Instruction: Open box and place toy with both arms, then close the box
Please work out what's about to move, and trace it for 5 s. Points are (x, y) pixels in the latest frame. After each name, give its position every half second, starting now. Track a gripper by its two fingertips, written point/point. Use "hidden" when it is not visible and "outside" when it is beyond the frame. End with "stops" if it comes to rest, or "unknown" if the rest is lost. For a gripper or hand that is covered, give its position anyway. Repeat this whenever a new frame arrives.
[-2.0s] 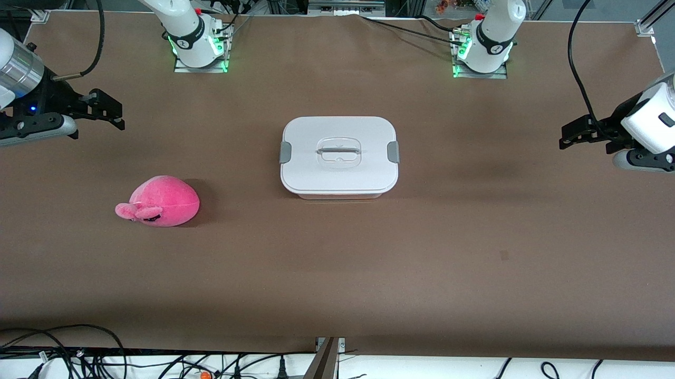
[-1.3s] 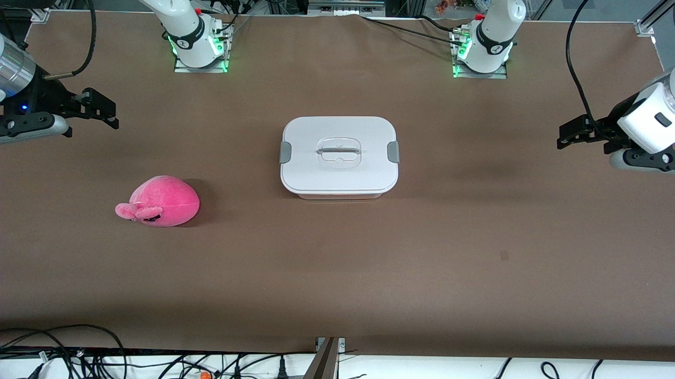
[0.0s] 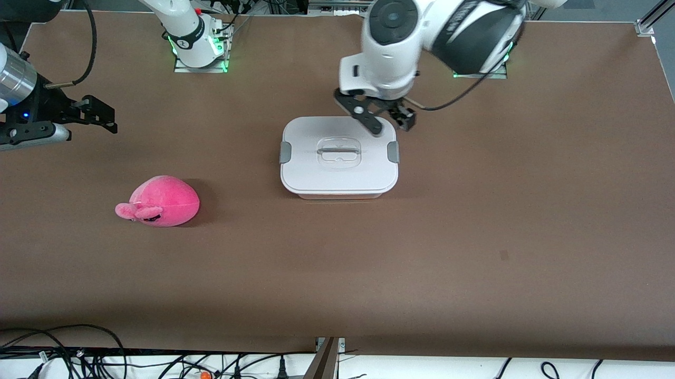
white box lid with grey clips: (339, 155) (339, 155) (339, 155) (339, 155) (339, 155) (340, 154) (344, 149) (349, 145) (417, 167) (488, 190) (535, 197)
robot's left gripper: (373, 101)/(399, 125) (343, 125)/(355, 154) (338, 138)/(340, 167) (340, 138)/(341, 166) (341, 139)/(342, 164) (342, 148)/(342, 153) (341, 149)/(341, 151) (350, 138)/(350, 140) (409, 158)/(410, 160) (504, 187)/(505, 189) (554, 191)/(556, 193)
robot's right gripper: (72, 136)/(114, 130) (75, 142)/(117, 136) (77, 143)/(118, 137) (76, 143)/(118, 137) (81, 147)/(122, 142) (93, 169)/(131, 165) (107, 193)/(141, 191) (122, 196)/(153, 193) (126, 197)/(156, 195) (141, 198)/(149, 197) (145, 200)/(147, 200)

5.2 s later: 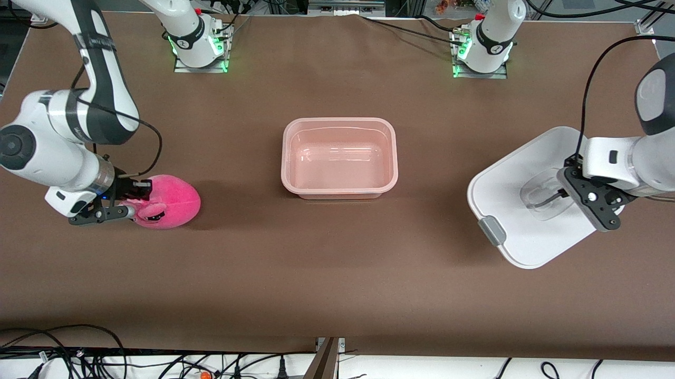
pink plush toy: (162, 201) (197, 168) (246, 141) (279, 137) (306, 134) (314, 139) (315, 153) (322, 160) (330, 164) (340, 166) (349, 166)
robot's right gripper: (144, 197)/(146, 197) (176, 164)/(178, 163) (241, 129)/(242, 128) (285, 115)/(287, 114) (311, 121)/(312, 119) (320, 129)/(320, 128) (322, 142)/(322, 141) (327, 153)/(327, 151) (337, 165)/(337, 162) (349, 161)/(355, 144) (346, 161)/(357, 140)

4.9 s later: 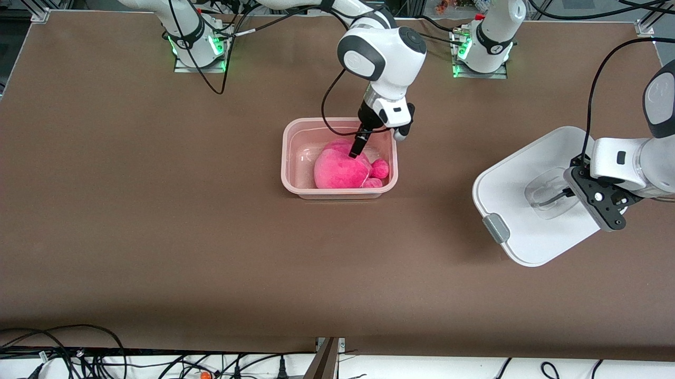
white box lid with grey clips: (550, 197) (545, 196) (484, 191) (408, 184) (360, 170) (343, 166) (341, 164) (343, 158) stops
robot's left gripper: (568, 191)/(570, 193) (564, 190)/(565, 193) (499, 188)/(500, 190) (419, 180)/(419, 182) (361, 164)/(361, 166) (344, 159)/(343, 161) (344, 158)/(343, 160) (345, 151)/(345, 153) (344, 151)/(344, 153) stops
robot's right gripper: (352, 156)/(361, 136) (287, 183)/(315, 160) (180, 162)/(221, 147) (92, 131)/(134, 125) (96, 137)/(137, 132) (89, 138)/(130, 134) (78, 128)/(120, 124) (66, 128)/(110, 126) (58, 126)/(104, 124) (63, 126)/(108, 124) (64, 127)/(109, 125)

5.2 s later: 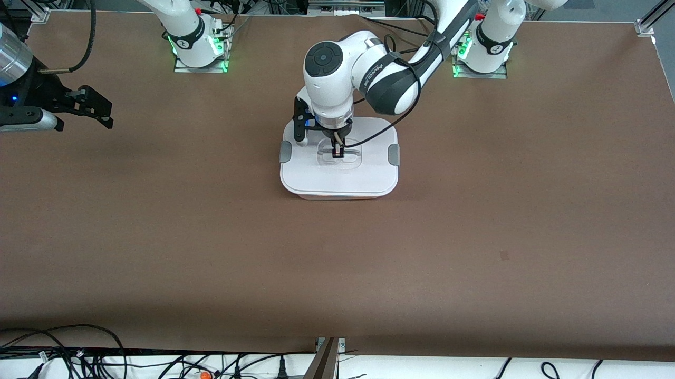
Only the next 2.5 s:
robot's left gripper: (340, 144)/(341, 155) (340, 135)/(345, 165) (396, 166)/(417, 197) (493, 205)/(530, 231) (558, 184)/(607, 198) (560, 150)/(602, 154)

